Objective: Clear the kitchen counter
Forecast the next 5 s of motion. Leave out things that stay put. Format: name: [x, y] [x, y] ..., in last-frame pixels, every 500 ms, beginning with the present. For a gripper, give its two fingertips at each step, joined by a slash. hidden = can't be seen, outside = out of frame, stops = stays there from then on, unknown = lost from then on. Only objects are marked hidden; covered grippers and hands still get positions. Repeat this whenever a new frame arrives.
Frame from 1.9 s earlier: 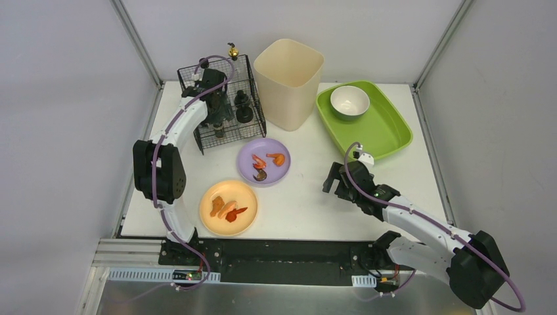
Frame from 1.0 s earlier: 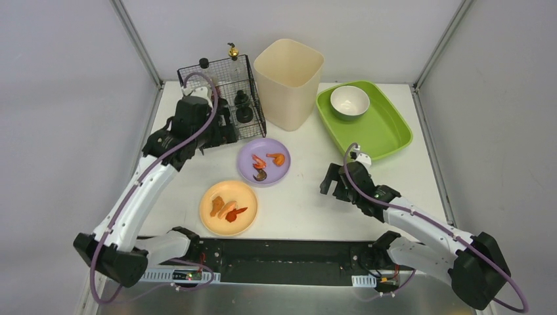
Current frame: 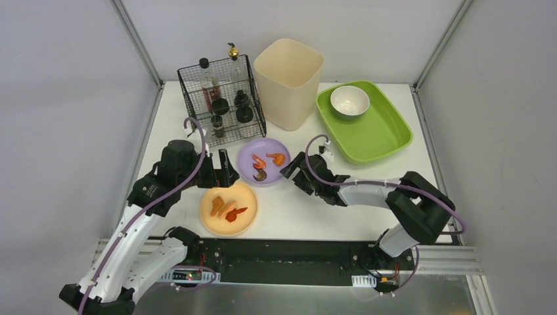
purple plate: [264, 162] [264, 162] [261, 164] [262, 167] [267, 171] [277, 163] [279, 130] [283, 78] [292, 52] [296, 43] [287, 49]
red toy shrimp: [259, 162] [259, 162] [256, 164] [256, 169] [262, 176] [271, 169] [273, 137] [276, 85] [284, 57] [288, 48] [279, 59]
orange toy chicken wing: [277, 158] [277, 158] [273, 159] [273, 163] [278, 165] [289, 160] [293, 137] [295, 93] [301, 69] [303, 60] [295, 64]
dark brown toy shrimp: [260, 175] [260, 175] [259, 178] [261, 183] [270, 189] [281, 182] [283, 151] [282, 101] [288, 73] [289, 63] [284, 71]
robot's right gripper: [281, 171]/[296, 182] [278, 171]/[283, 177] [279, 176]/[280, 177] [281, 179]/[282, 179] [290, 180]/[291, 181] [303, 171]/[304, 171] [307, 139]/[308, 139] [309, 91]/[309, 92] [315, 71]/[316, 72] [317, 61]/[317, 62] [309, 62]/[310, 63]

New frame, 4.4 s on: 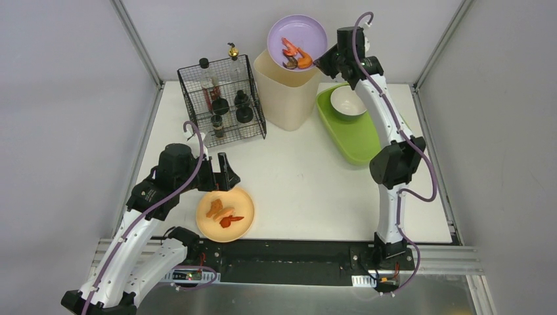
purple plate: [297, 43] [288, 48] [286, 48] [278, 45] [278, 46] [317, 41] [360, 59] [378, 101] [375, 125] [372, 135] [372, 137]
red toy shrimp: [289, 47] [280, 58] [278, 66] [278, 75] hidden hidden hidden hidden hidden hidden hidden
robot's right gripper: [316, 62]/[317, 63] [310, 62]/[311, 63] [313, 57]/[314, 57] [301, 44]/[302, 43] [300, 44]/[301, 43] [338, 47]/[339, 47] [388, 73]/[389, 73] [401, 129]/[402, 129] [397, 143]/[398, 144] [390, 147]/[391, 147] [385, 139]/[393, 148]

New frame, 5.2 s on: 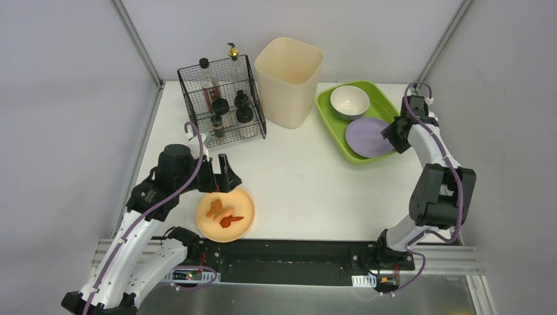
orange plate: [225, 214] [225, 214] [225, 214] [225, 214] [225, 214] [224, 215] [224, 217] [234, 216] [247, 205] [263, 186] [274, 150]
golden toy fried chicken: [214, 208] [214, 208] [214, 208] [214, 208] [214, 208] [213, 209] [213, 212] [223, 212] [235, 199] [250, 180] [261, 147]
pale orange toy salmon: [223, 213] [223, 213] [223, 213] [223, 213] [223, 213] [222, 214] [222, 217] [232, 216] [245, 205] [261, 186] [271, 155]
red toy drumstick: [230, 221] [230, 221] [230, 221] [230, 221] [230, 221] [229, 222] [230, 225] [240, 224] [253, 213] [267, 196] [276, 164]
robot's left gripper: [219, 178]/[241, 179] [219, 178]/[241, 179] [211, 174]/[234, 176] [205, 174]/[229, 174] stops
robot's right gripper: [387, 138]/[395, 148] [373, 124]/[385, 134] [310, 151]/[325, 155] [260, 200]/[275, 198] [243, 206]/[258, 204] [242, 209]/[250, 208] [248, 210]/[248, 210] [260, 209]/[261, 209] [273, 201]/[274, 201] [292, 184]/[292, 184] [298, 153]/[299, 153]

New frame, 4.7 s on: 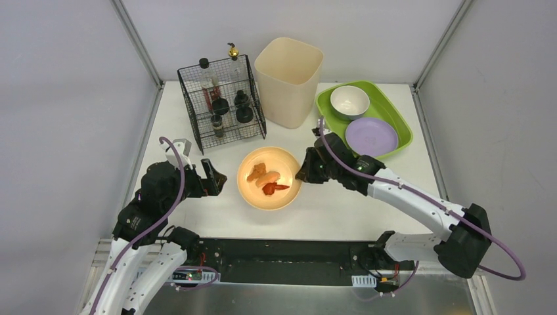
orange plate: [270, 178] [276, 132] [282, 86] [292, 59] [302, 42] [303, 35] [294, 38] [290, 45] [284, 40] [303, 28] [338, 37]
golden toy fried chicken: [257, 171] [264, 131] [271, 91] [280, 64] [288, 48] [289, 44] [282, 52] [278, 64] hidden hidden hidden
pale orange toy salmon: [267, 178] [274, 139] [281, 99] [289, 73] [298, 57] [299, 51] [294, 56] [292, 66] hidden hidden hidden
red toy drumstick: [273, 188] [278, 148] [282, 109] [289, 82] [296, 66] [299, 60] [296, 63] [296, 70] hidden hidden hidden
robot's right gripper: [297, 176]/[298, 176] [299, 137]/[300, 137] [308, 93]/[309, 93] [314, 66]/[314, 67] [330, 56]/[331, 56] [329, 48]/[330, 48] [315, 39]/[316, 39] [314, 45]/[315, 44] [302, 43]/[303, 42] [329, 21]/[330, 21] [386, 42]/[387, 43]

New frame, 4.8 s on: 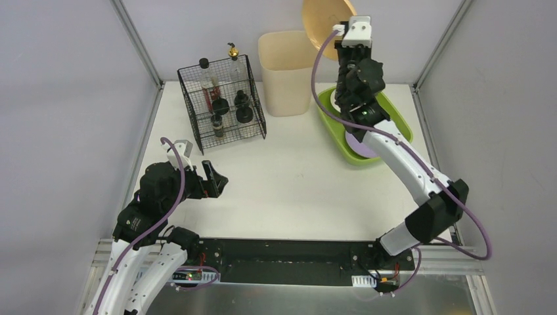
orange plate: [332, 25] [351, 61] [370, 96] [383, 126] [375, 132] [373, 134] stops
robot's left gripper: [202, 177]/[227, 178] [203, 177]/[227, 178] [204, 177]/[228, 179] [205, 177]/[228, 179] [205, 178]/[229, 180] [205, 178]/[229, 180] [205, 178]/[229, 180] [206, 178]/[229, 179] [216, 177]/[238, 177] [231, 183]/[253, 187] [224, 181]/[247, 183]
robot's right gripper: [361, 31]/[362, 31] [420, 78]/[421, 79] [415, 124]/[416, 125] [404, 139]/[405, 140] [393, 144]/[394, 145] [385, 138]/[394, 148] [390, 137]/[401, 147] [371, 122]/[393, 135] [323, 146]/[349, 148] [293, 169]/[320, 165] [295, 170]/[323, 166]

